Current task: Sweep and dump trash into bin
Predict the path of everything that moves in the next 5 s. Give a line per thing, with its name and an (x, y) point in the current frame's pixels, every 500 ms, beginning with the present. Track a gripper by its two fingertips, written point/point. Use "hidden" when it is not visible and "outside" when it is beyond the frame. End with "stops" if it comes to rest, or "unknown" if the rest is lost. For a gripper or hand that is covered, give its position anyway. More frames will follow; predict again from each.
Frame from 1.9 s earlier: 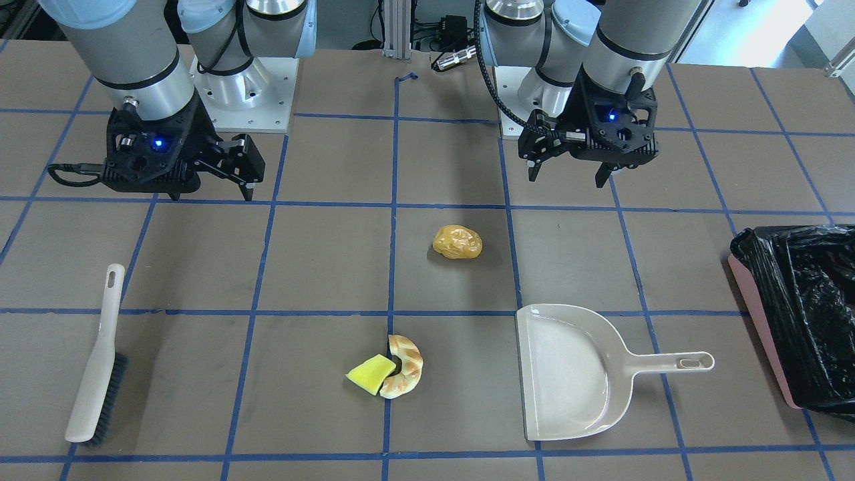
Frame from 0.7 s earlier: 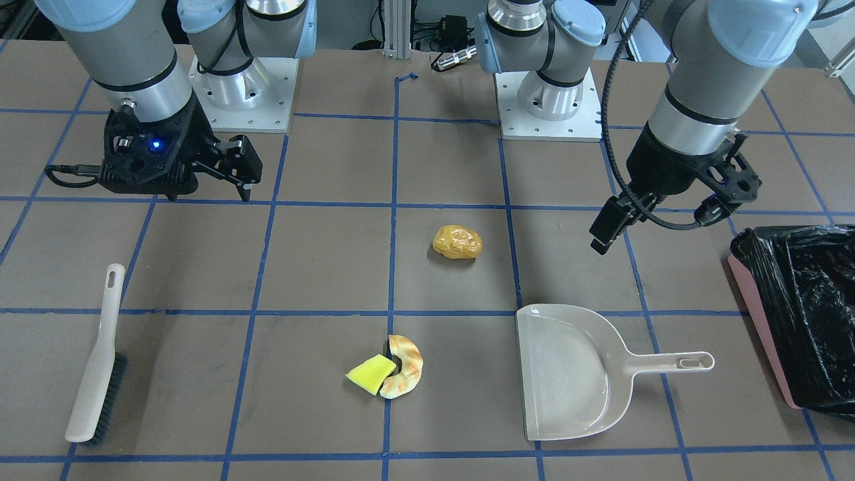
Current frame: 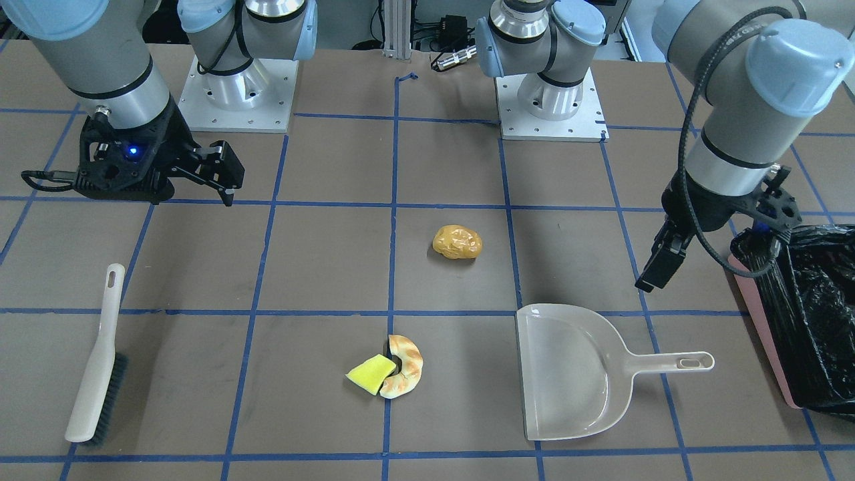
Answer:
beige dustpan: (583, 370) (583, 370) (583, 370) (583, 370) (583, 370) (583, 369) (584, 368) (569, 392) (550, 399) (529, 388) (507, 376)
robot's left gripper: (659, 246)/(642, 288) (676, 279)/(692, 333) (683, 317)/(708, 372) (673, 328)/(688, 383) (678, 328)/(686, 380) (677, 338)/(684, 382) (677, 351)/(681, 371) (673, 363)/(679, 383) (637, 377)/(645, 398) (603, 359)/(610, 379) (590, 341)/(595, 361)
robot's right gripper: (229, 202)/(163, 201) (189, 224)/(121, 226) (139, 259)/(71, 261) (122, 287)/(53, 288) (114, 296)/(49, 298) (127, 298)/(68, 298) (140, 289)/(85, 286) (142, 292)/(90, 285) (145, 298)/(96, 292) (138, 301)/(104, 297) (126, 306)/(108, 304)

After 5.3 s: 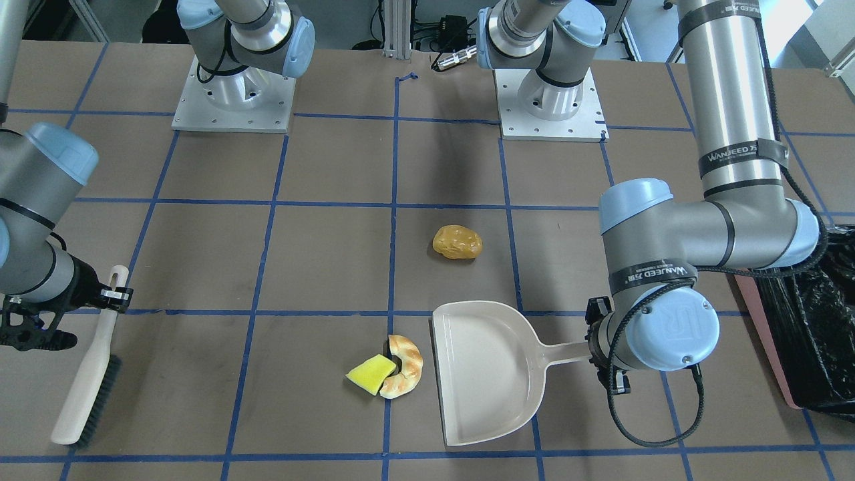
white hand brush: (92, 367) (128, 374) (164, 381) (200, 387) (276, 367) (316, 354) (350, 342) (374, 334) (381, 334) (389, 334) (375, 309)
beige dustpan: (496, 370) (493, 371) (491, 373) (489, 374) (487, 373) (477, 370) (466, 366) (453, 363) (439, 361) (424, 360) (425, 358)
yellow sponge: (370, 373) (370, 373) (370, 373) (370, 373) (370, 373) (381, 372) (394, 371) (404, 371) (411, 372) (417, 374) (418, 372)
curved croissant: (405, 366) (405, 366) (405, 366) (405, 366) (405, 366) (412, 368) (422, 370) (429, 373) (433, 377) (436, 381) (439, 382)
robot's left gripper: (590, 339)/(595, 358) (587, 340)/(591, 360) (586, 342)/(590, 362) (587, 343)/(591, 363) (585, 344)/(590, 364) (574, 339)/(578, 358) (560, 339)/(563, 359) (546, 344)/(548, 364) (531, 350)/(532, 369) (521, 353)/(521, 372) (525, 355)/(525, 374)
robot's right gripper: (123, 307)/(108, 305) (116, 307)/(100, 306) (135, 318)/(119, 316) (222, 323)/(206, 322) (297, 303)/(283, 301) (340, 291)/(326, 290) (363, 280)/(350, 279) (397, 268)/(384, 267) (423, 272)/(410, 271) (410, 270)/(397, 269) (394, 249)/(380, 247)

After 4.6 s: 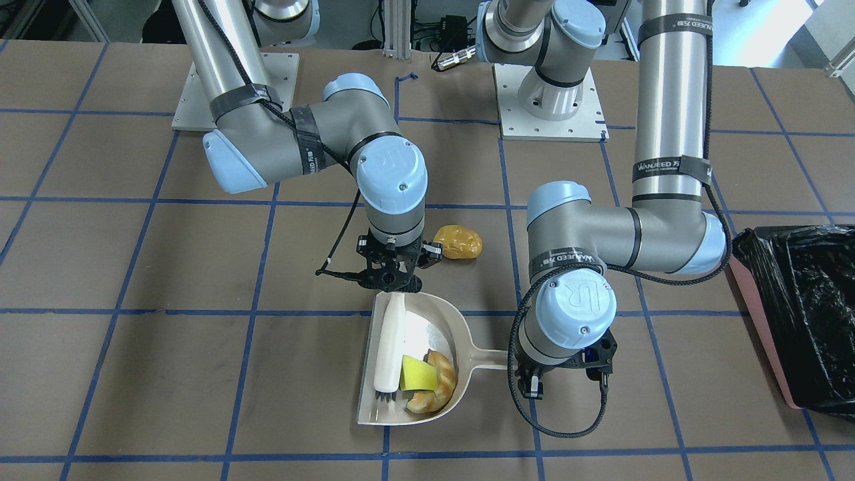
white hand brush: (390, 334) (373, 305) (362, 276) (355, 246) (369, 229) (385, 222) (395, 219) (407, 218) (414, 217) (415, 215) (427, 215)
beige dustpan: (422, 359) (425, 357) (445, 351) (476, 342) (524, 306) (549, 270) (550, 258) (551, 263) (544, 263) (530, 256) (516, 254)
yellow sponge: (418, 374) (418, 371) (436, 365) (466, 356) (514, 319) (539, 283) (541, 271) (545, 277) (539, 276) (524, 268) (512, 264)
curved croissant: (437, 382) (440, 382) (459, 377) (490, 369) (538, 334) (562, 296) (563, 281) (566, 283) (560, 281) (545, 274) (531, 271)
robot's left gripper: (521, 354)/(521, 373) (526, 354)/(526, 373) (537, 356)/(538, 376) (574, 345)/(575, 365) (637, 306)/(638, 326) (652, 264)/(652, 283) (647, 245)/(648, 263) (646, 243)/(649, 259) (628, 239)/(633, 254) (612, 230)/(617, 246) (599, 225)/(602, 240)
robot's right gripper: (408, 268)/(394, 267) (392, 244)/(378, 242) (380, 195)/(365, 192) (375, 177)/(360, 174) (394, 164)/(380, 161) (405, 161)/(392, 159) (415, 161)/(402, 159) (424, 164)/(412, 161) (429, 164)/(417, 162) (431, 164)/(419, 161) (443, 166)/(432, 163)

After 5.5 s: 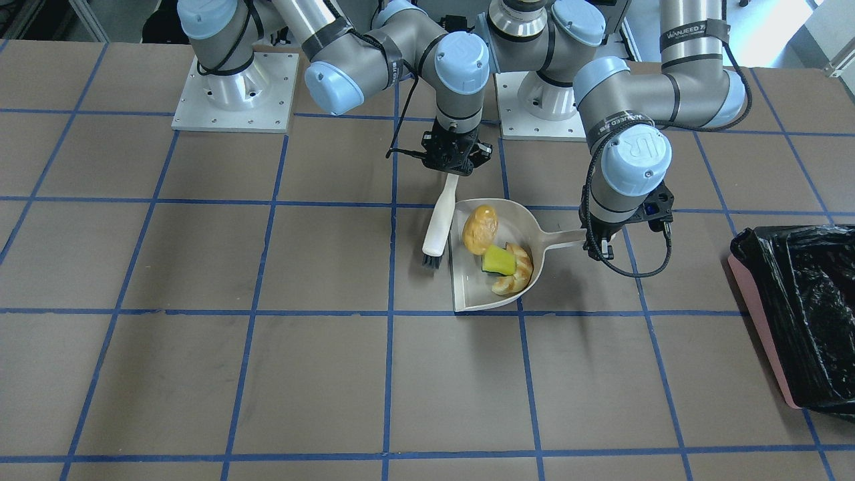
white hand brush: (441, 215) (448, 218) (437, 224) (391, 236) (345, 248) (255, 283) (173, 320) (103, 354) (101, 359) stops
beige dustpan: (501, 253) (491, 249) (491, 250) (514, 263) (536, 276) (584, 278) (644, 271) (705, 263) (758, 284) (811, 305) (839, 310)
yellow sponge: (498, 261) (485, 257) (484, 258) (506, 271) (527, 284) (576, 287) (635, 280) (696, 271) (754, 290) (813, 310) hidden
curved croissant: (516, 270) (503, 267) (502, 271) (524, 285) (546, 300) (594, 304) (653, 298) (713, 290) (772, 311) (830, 332) hidden
golden-brown potato: (480, 228) (485, 221) (496, 220) (518, 232) (540, 244) (588, 248) (646, 242) (705, 235) (760, 252) (814, 268) hidden
robot's left gripper: (585, 231)/(588, 247) (575, 235)/(578, 250) (569, 238)/(568, 254) (578, 245)/(578, 261) (622, 273)/(623, 291) (676, 287)/(678, 304) (738, 280)/(740, 297) (797, 273)/(800, 291) outside outside outside
robot's right gripper: (459, 170)/(448, 167) (477, 177)/(466, 174) (473, 176)/(462, 173) (442, 172)/(430, 169) (377, 182)/(364, 179) (291, 218)/(276, 216) (182, 238)/(166, 236) (138, 285)/(121, 283) (123, 312)/(107, 312) (124, 306)/(109, 306) (133, 297)/(118, 297)

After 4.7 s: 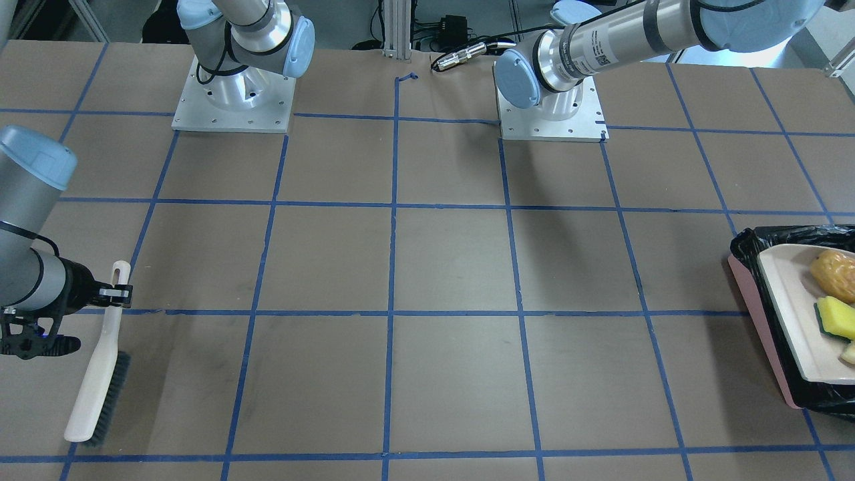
white hand brush: (99, 365) (99, 360) (100, 355) (105, 351) stops
beige dustpan: (834, 314) (843, 306) (853, 298) hidden hidden hidden hidden hidden hidden (799, 390) (736, 389)
yellow sponge: (838, 318) hidden hidden hidden hidden hidden (824, 346) hidden hidden hidden hidden
golden-brown potato: (838, 275) hidden hidden hidden hidden hidden (792, 277) stops
robot's left gripper: outside outside outside outside outside outside outside outside outside outside (823, 373)/(832, 395)
robot's right gripper: (128, 302)/(113, 301) (132, 296)/(118, 295) (127, 293)/(112, 292) (133, 289)/(118, 289) (131, 289)/(116, 289) (136, 290)/(108, 290) (132, 295)/(82, 294) (131, 284)/(68, 282) (150, 243)/(81, 244) (176, 219)/(106, 218) (211, 205)/(141, 204)

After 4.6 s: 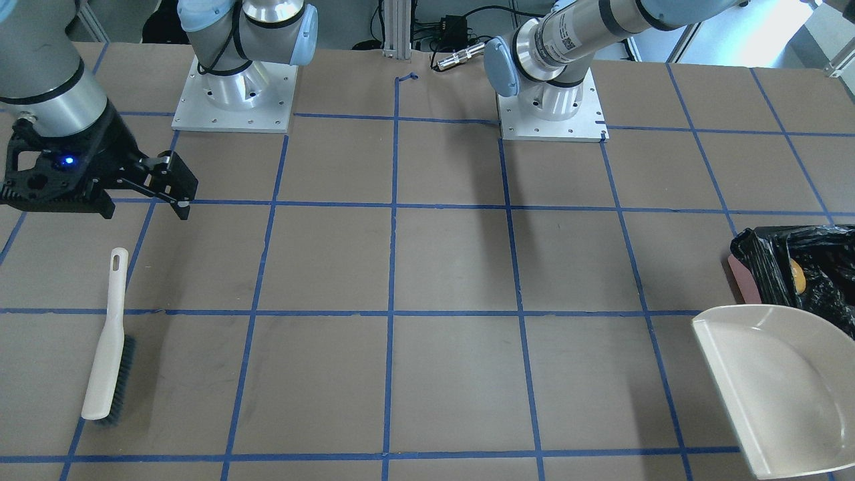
beige dustpan: (799, 390) (725, 389) (653, 388) (628, 393) (607, 392) (590, 380) (582, 374) (577, 371) stops
robot's left gripper: outside (810, 374)/(818, 396) (751, 373)/(755, 394) (725, 383)/(729, 404) (704, 371)/(709, 391) (685, 361)/(689, 380) (670, 353)/(673, 373) (669, 354)/(672, 373) (670, 352)/(674, 374) (683, 344)/(692, 384) (727, 340)/(748, 398)
robot's right gripper: (185, 216)/(115, 215) (212, 204)/(142, 203) (217, 194)/(148, 193) (221, 193)/(153, 192) (222, 194)/(154, 193) (222, 194)/(154, 193) (222, 194)/(154, 193) (222, 194)/(154, 194) (221, 194)/(153, 192) (224, 193)/(157, 190) (232, 193)/(165, 187)

